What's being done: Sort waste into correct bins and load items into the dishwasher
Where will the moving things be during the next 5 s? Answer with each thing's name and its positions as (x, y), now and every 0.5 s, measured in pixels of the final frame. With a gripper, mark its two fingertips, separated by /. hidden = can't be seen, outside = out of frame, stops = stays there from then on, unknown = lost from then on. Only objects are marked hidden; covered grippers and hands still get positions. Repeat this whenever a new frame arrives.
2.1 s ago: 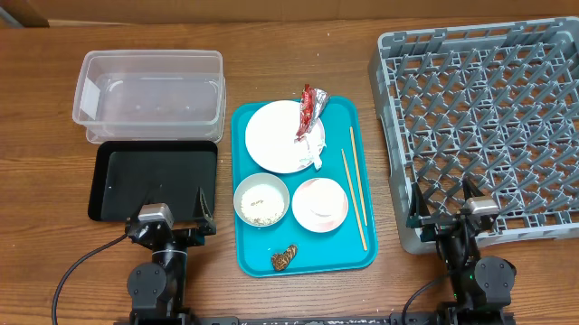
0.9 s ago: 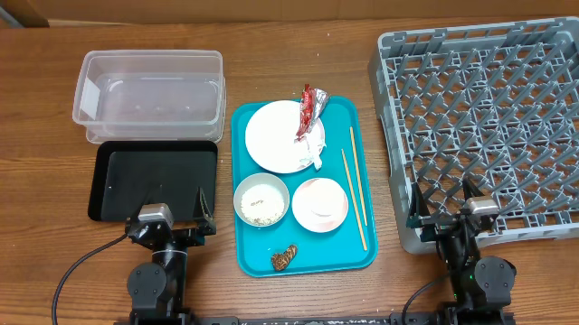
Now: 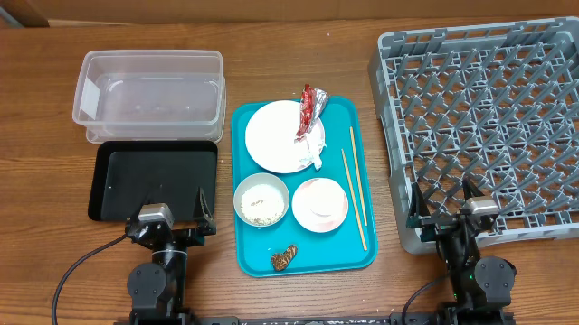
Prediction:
red and silver wrapper: (310, 109) (310, 109) (310, 109) (310, 109) (310, 109) (310, 109) (310, 109) (311, 109) (313, 109) (298, 100) (229, 75)
robot's left gripper: (153, 194)/(200, 188) (158, 197)/(202, 190) (163, 177)/(209, 171) (176, 164)/(221, 155) (192, 142)/(236, 138) (256, 91)/(300, 98) (289, 118)/(323, 125) (298, 121)/(315, 125) (303, 126)/(308, 127) (301, 123)/(301, 123) (224, 78)/(224, 78)
robot's right gripper: (415, 184)/(463, 180) (418, 183)/(459, 183) (425, 177)/(467, 184) (428, 176)/(473, 189) (427, 179)/(473, 192) stops

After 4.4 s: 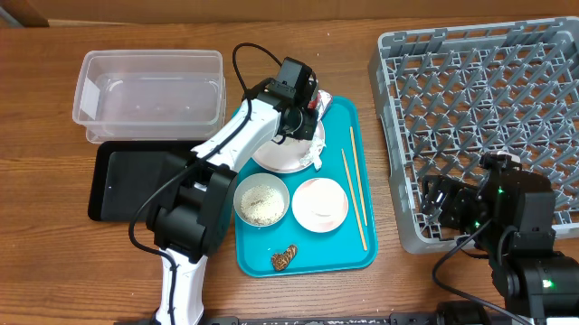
red and silver wrapper: (316, 107) (247, 81) (179, 56) hidden (193, 97) stops
crumpled white napkin: (276, 135) (276, 135) (276, 135) (276, 135) (276, 135) (274, 137) hidden hidden hidden (176, 109) (176, 109)
crumpled white napkin: (309, 150) (308, 150) (307, 150) (307, 150) (307, 150) (309, 151) (309, 151) (309, 151) (309, 151) (309, 150) (279, 137)
robot's left gripper: (305, 128)/(305, 128) (252, 87)/(252, 87) (178, 83)/(189, 81) (222, 92)/(254, 94) (262, 125)/(290, 133) (272, 143)/(272, 143) (219, 76)/(219, 76) (183, 78)/(208, 76) (265, 96)/(290, 101) (301, 150)/(314, 154) (283, 135)/(283, 135)

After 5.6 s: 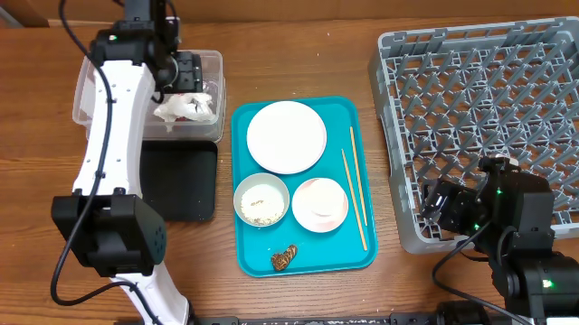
white cup: (324, 198) (324, 198) (324, 198) (324, 198) (324, 198) (324, 198) (324, 197) (322, 194) (334, 153) (346, 111) (364, 126)
robot's left gripper: (163, 85)/(198, 82) (173, 101)/(217, 96) (200, 132)/(244, 127) (230, 150)/(276, 154) (207, 153)/(261, 155) (263, 173)/(302, 182) (298, 187)/(316, 194) (308, 189)/(308, 189) (298, 169)/(299, 169) (327, 110)/(327, 110) (349, 125)/(349, 125)
robot's right gripper: (423, 184)/(469, 199) (424, 184)/(469, 199) (424, 185)/(469, 199) (423, 187)/(468, 201) (423, 187)/(468, 201) (423, 187)/(468, 201) (423, 187)/(468, 201) (423, 187)/(468, 201) (427, 183)/(472, 198) (379, 152)/(411, 143) (363, 161)/(379, 137)

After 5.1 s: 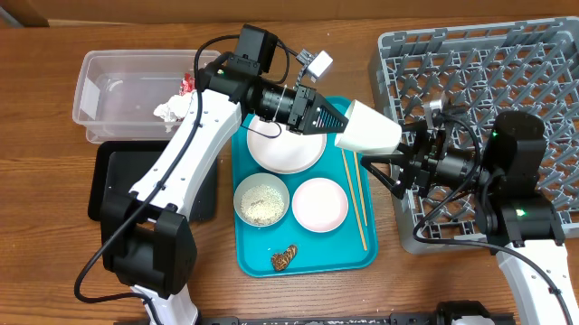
white cup: (367, 129) (366, 129) (366, 131) (388, 139) (472, 128) (530, 136) (549, 164) (555, 175) (553, 173) hidden (555, 173)
robot's left gripper: (351, 126)/(351, 126) (352, 127)/(352, 126) (349, 128)/(353, 125) (291, 153)/(320, 147) (215, 151)/(251, 141) (202, 139)/(241, 130) stops
robot's right gripper: (363, 160)/(379, 133) (366, 153)/(378, 133) (367, 152)/(377, 135) (379, 157)/(398, 154) (477, 131)/(506, 144) (544, 135)/(568, 157) (566, 158)/outside (545, 154)/(573, 196) (524, 122)/(554, 160) (394, 147)/(436, 156) (340, 180)/(379, 177)

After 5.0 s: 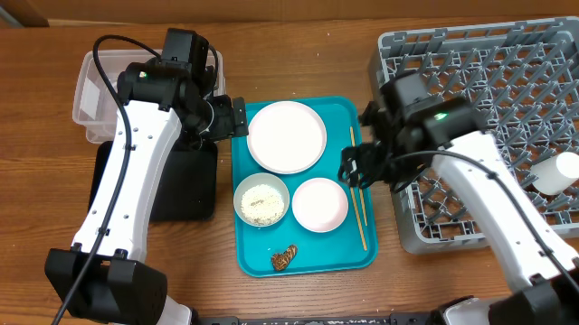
small pink bowl: (320, 205) (320, 205) (320, 205) (326, 208) (334, 212) (343, 168) hidden hidden hidden hidden hidden
robot's right gripper: (340, 180)/(379, 177) (336, 211)/(365, 211) (344, 216)/(356, 216) (351, 214)/(356, 214) (359, 219)/(360, 219) (364, 185)/(364, 185) (449, 66)/(449, 66) outside outside outside outside

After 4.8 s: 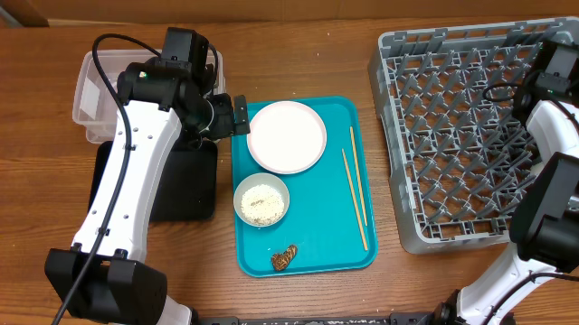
white cup: (555, 173) hidden hidden hidden hidden hidden (570, 162) (566, 166) (562, 170) (558, 173) hidden
small pink bowl: hidden (568, 90) (546, 94) hidden hidden hidden (529, 116) (530, 118) (530, 121) (530, 123) hidden
robot's left gripper: (200, 137)/(246, 126) (200, 137)/(246, 126) (201, 136)/(247, 125) (200, 137)/(246, 126) (200, 138)/(246, 127) (200, 139)/(246, 128) (200, 139)/(246, 128) (200, 139)/(246, 128) (200, 139)/(246, 128) (200, 139)/(246, 128) (219, 141)/(266, 136)
robot's right gripper: outside (572, 106)/(572, 106) (532, 120)/(551, 121) (501, 131)/(530, 138) (457, 166)/(484, 176) (459, 206)/(467, 210) (439, 212)/(446, 216) (431, 208)/(437, 211) (418, 206)/(427, 210) (417, 206)/(428, 210) (420, 127)/(464, 141)

